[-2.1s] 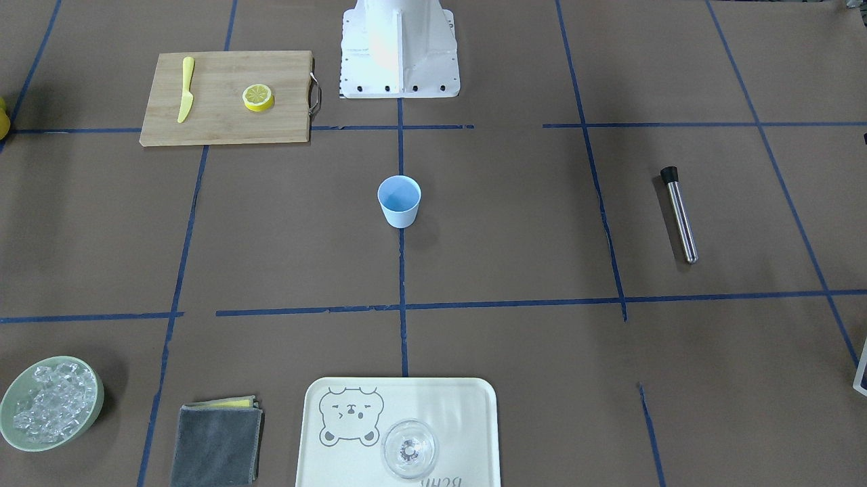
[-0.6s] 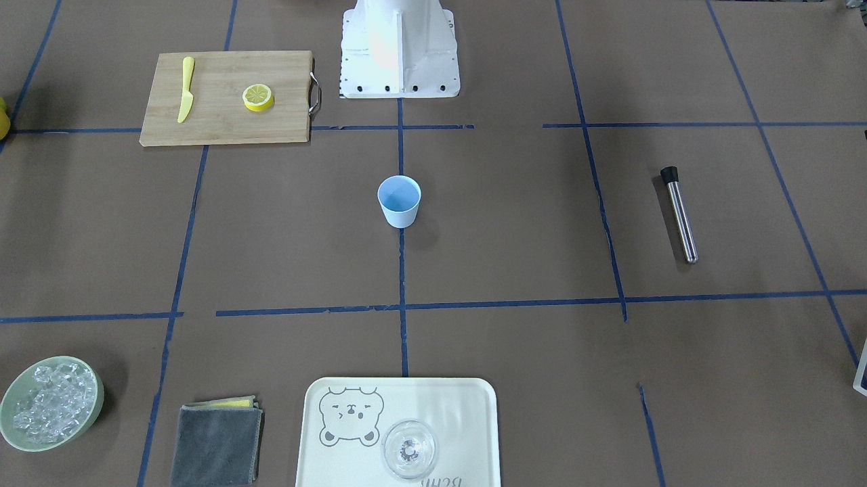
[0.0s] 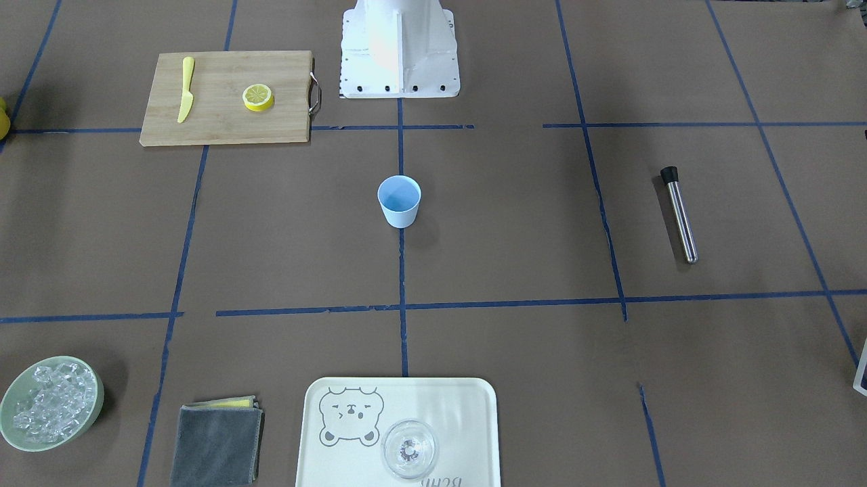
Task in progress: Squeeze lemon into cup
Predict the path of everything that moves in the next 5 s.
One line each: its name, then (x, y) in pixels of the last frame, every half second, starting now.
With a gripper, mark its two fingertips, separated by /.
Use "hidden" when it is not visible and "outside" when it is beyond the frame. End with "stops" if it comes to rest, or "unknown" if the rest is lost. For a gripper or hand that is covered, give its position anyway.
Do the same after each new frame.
robot's right gripper: outside outside outside outside outside (93, 149)/(44, 162) (235, 104)/(191, 114) (274, 86)/(232, 94) (279, 92)/(237, 98) (274, 95)/(232, 99) (276, 99)/(235, 103)

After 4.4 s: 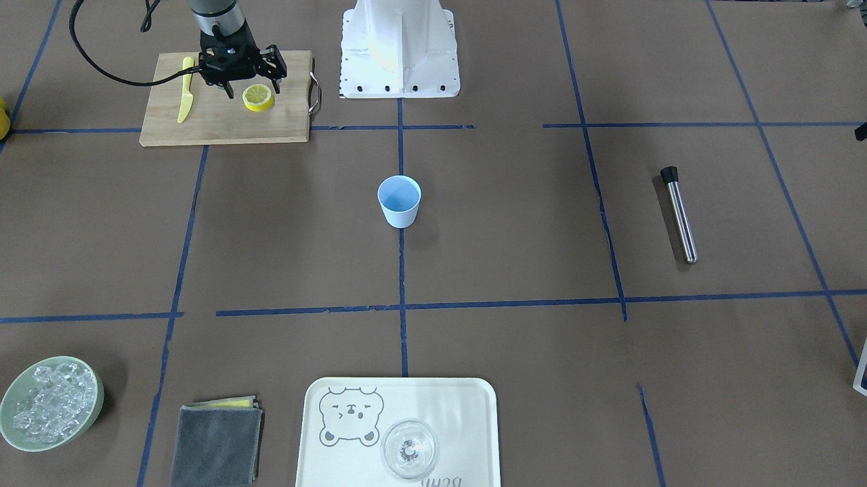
lemon slice: (257, 95) (257, 95) (257, 95) (256, 95) (256, 93) (255, 91) (260, 93) (279, 104) (308, 127) (354, 166) (369, 173)
robot's right gripper: (274, 94)/(232, 98) (276, 98)/(235, 102) (274, 101)/(236, 104) (271, 102)/(239, 104) (269, 101)/(242, 104) (268, 97)/(247, 99) (267, 88)/(245, 90) (281, 91)/(258, 94) (327, 130)/(304, 132) (372, 170)/(348, 171) (394, 190)/(370, 189)

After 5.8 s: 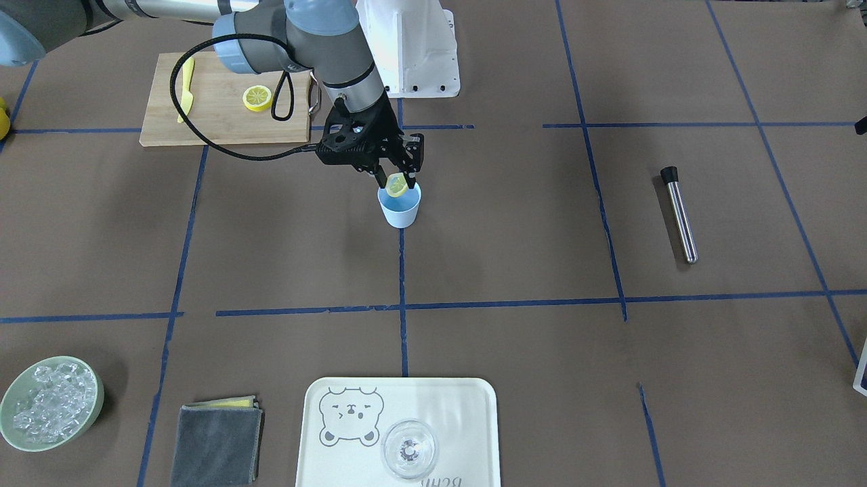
lemon slice: (396, 185) (397, 194) (398, 202) stops
robot's left gripper: outside/(855, 127) outside/(855, 128) outside/(840, 132) (827, 165)/(783, 148) (756, 187)/(713, 180) (733, 211)/(691, 212) (715, 227)/(673, 228) (704, 228)/(664, 229) (696, 227)/(661, 227) (693, 228)/(665, 227) (677, 226)/(664, 225)
robot's right gripper: (409, 186)/(384, 186) (413, 186)/(378, 185) (397, 181)/(357, 181) (308, 177)/(261, 178) (210, 161)/(161, 164) (172, 156)/(122, 159) stops

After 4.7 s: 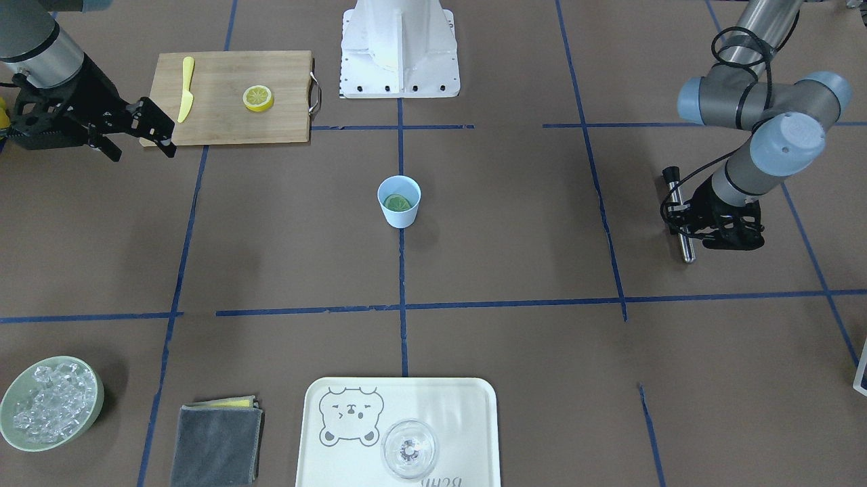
steel muddler with black tip: (679, 214) (659, 200) (616, 181) (550, 163) (486, 152) (427, 157) (396, 166) (390, 175) (389, 182) stops
robot's left gripper: (686, 228)/(669, 228) (669, 222)/(655, 220) (621, 199)/(606, 192) (539, 180)/(524, 168) (486, 165)/(470, 151) (420, 168)/(405, 157) (391, 173)/(376, 163) (388, 179)/(373, 170) (387, 184)/(372, 177) (388, 191)/(374, 184) (389, 194)/(375, 187)
robot's right gripper: (173, 154)/(122, 158) (172, 152)/(121, 156) (169, 149)/(119, 153) (168, 148)/(117, 152) (167, 150)/(116, 153) (160, 152)/(109, 154) (150, 153)/(99, 155) stops

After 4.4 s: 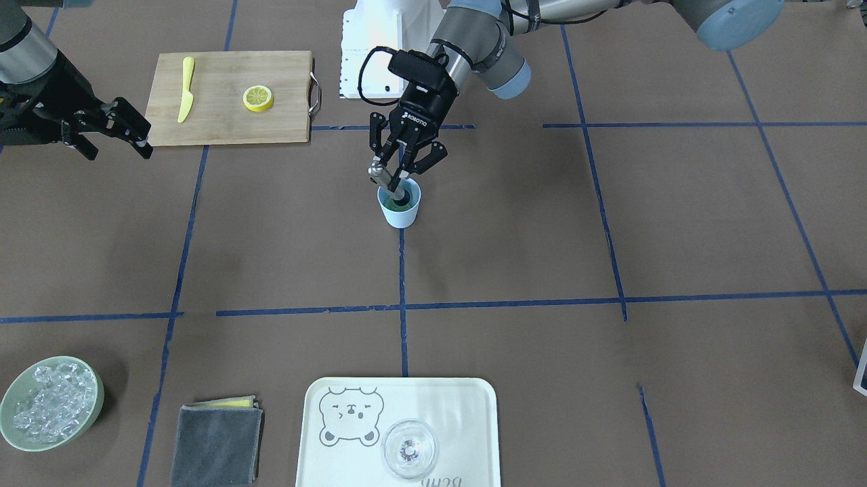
steel muddler with black tip: (389, 188) (390, 189) (391, 190) (391, 191) (379, 175) (384, 161) (414, 152) (477, 156) (580, 175) (684, 194) (700, 204)
robot's left gripper: (388, 190)/(373, 183) (388, 193)/(374, 186) (389, 194)/(375, 187) (389, 195)/(375, 188) (380, 188)/(366, 181) (366, 156)/(350, 147) (388, 143)/(369, 134) (490, 187)/(471, 179) (632, 217)/(615, 210) (707, 211)/(692, 209) (716, 223)/(703, 223)
robot's right gripper: (149, 155)/(98, 156) (150, 155)/(99, 156) (150, 155)/(99, 156) (150, 155)/(99, 157) (148, 155)/(97, 157) (128, 160)/(76, 159) (84, 163)/(30, 163) (46, 166)/outside (32, 166)/outside (1, 172)/outside outside

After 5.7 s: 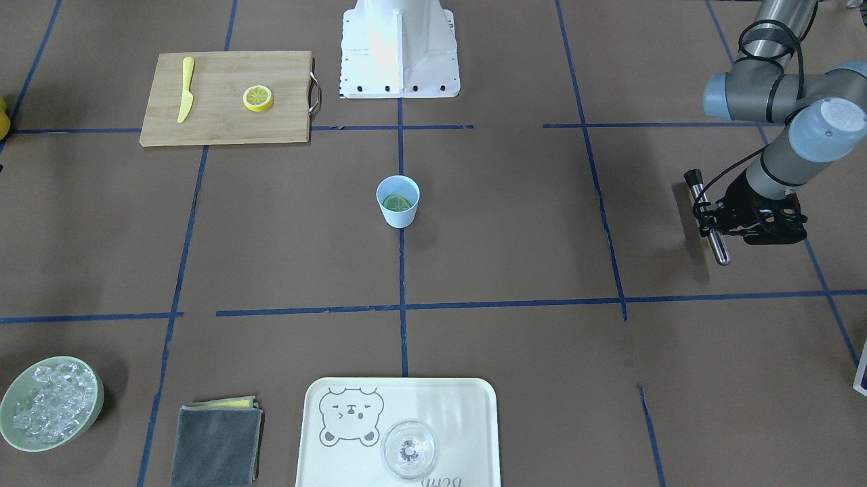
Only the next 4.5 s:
robot's left gripper: (713, 230)/(700, 230) (713, 229)/(700, 230) (710, 230)/(694, 230) (726, 225)/(683, 224) (820, 220)/(769, 210) outside/(866, 193) outside/(864, 174) outside outside outside

